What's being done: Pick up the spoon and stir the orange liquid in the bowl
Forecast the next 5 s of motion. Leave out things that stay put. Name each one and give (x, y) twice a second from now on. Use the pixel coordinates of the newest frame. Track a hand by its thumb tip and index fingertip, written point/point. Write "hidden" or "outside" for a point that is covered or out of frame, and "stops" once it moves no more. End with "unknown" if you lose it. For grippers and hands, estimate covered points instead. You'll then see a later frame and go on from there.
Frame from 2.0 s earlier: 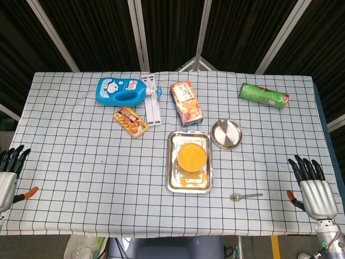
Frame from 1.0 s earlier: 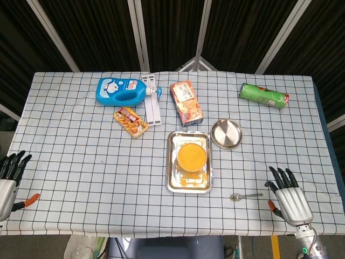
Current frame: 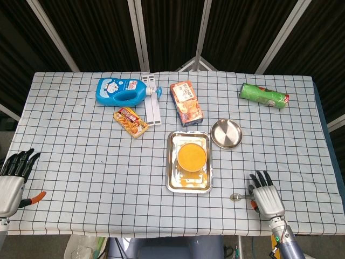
clear plastic spoon: (245, 196) (245, 196) (245, 197) (245, 197) (243, 188) (232, 171) (208, 162) (202, 158) (199, 156) stops
left robot hand: (46, 192)/(40, 153) (45, 193)/(38, 154) (45, 193)/(39, 154) (45, 193)/(40, 154) (46, 192)/(40, 154) (46, 192)/(41, 153) (46, 192)/(41, 153) (49, 194)/(44, 154) stops
right robot hand: (252, 201)/(250, 192) (250, 200)/(249, 193) (252, 199)/(251, 194) (252, 198)/(251, 194) (251, 188)/(250, 184) (241, 172)/(240, 167) (217, 163)/(216, 156) (211, 159)/(209, 152) (208, 157)/(206, 149) (210, 156)/(208, 148) (212, 159)/(210, 154)

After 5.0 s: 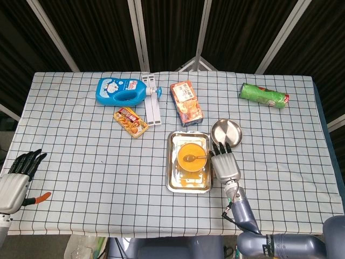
right robot hand: (212, 159)/(210, 154) (211, 161)/(208, 157) (208, 161)/(206, 153) (208, 161)/(205, 149) (212, 161)/(210, 149) (212, 160)/(210, 147) (209, 160)/(207, 146) (210, 160)/(208, 147) stops

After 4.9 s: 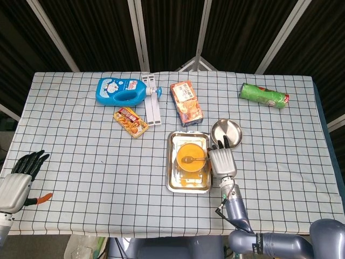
clear plastic spoon: (196, 159) (196, 160) (197, 160) (197, 161) (198, 160) (199, 160) (199, 156) (200, 152) (202, 148) stops
right robot hand: (210, 161)/(208, 149) (210, 161)/(208, 150) (210, 161)/(208, 150) (210, 161)/(209, 150) (211, 160)/(210, 149) (212, 159)/(210, 149) (212, 155)/(210, 145) (208, 152)/(207, 144) (207, 149)/(205, 142) stops

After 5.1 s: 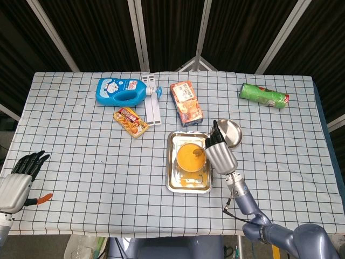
clear plastic spoon: (204, 149) (199, 149) (206, 149) (201, 154) (197, 156) (200, 155) (199, 155) (194, 158) (192, 156) (201, 154) (197, 155)
right robot hand: (208, 149)/(206, 142) (204, 149)/(202, 142) (210, 149)/(208, 142) (204, 154)/(201, 148) (200, 154)/(197, 148) (203, 153)/(200, 147) (201, 152)/(199, 146) (197, 155)/(194, 149) (195, 155)/(192, 149) (205, 151)/(203, 146) (200, 152)/(198, 146)

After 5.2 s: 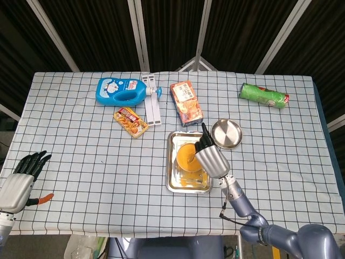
clear plastic spoon: (196, 155) (192, 157) (197, 155) (201, 154) (202, 153) (200, 154) (202, 153) (200, 154) (195, 156) (197, 152) (202, 154)
right robot hand: (198, 152)/(196, 147) (195, 155)/(192, 151) (202, 153)/(199, 148) (206, 150)/(203, 146) (206, 149)/(203, 145) (204, 149)/(201, 145) (206, 149)/(203, 145) (203, 150)/(201, 146) (198, 152)/(195, 147) (199, 147)/(197, 143) (205, 150)/(202, 146)

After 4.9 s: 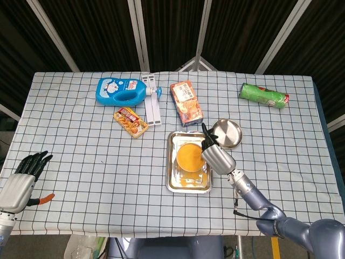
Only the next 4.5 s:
clear plastic spoon: (203, 153) (199, 155) (197, 152) (198, 154) (198, 153) (212, 140) (241, 129) (246, 135) (237, 134) (233, 133)
right robot hand: (205, 149)/(203, 145) (202, 152)/(199, 148) (199, 148)/(196, 145) (200, 150)/(197, 146) (201, 149)/(198, 145) (216, 136)/(214, 130) (249, 126)/(248, 118) (254, 132)/(254, 124) (246, 130)/(247, 123) (244, 128)/(243, 114)

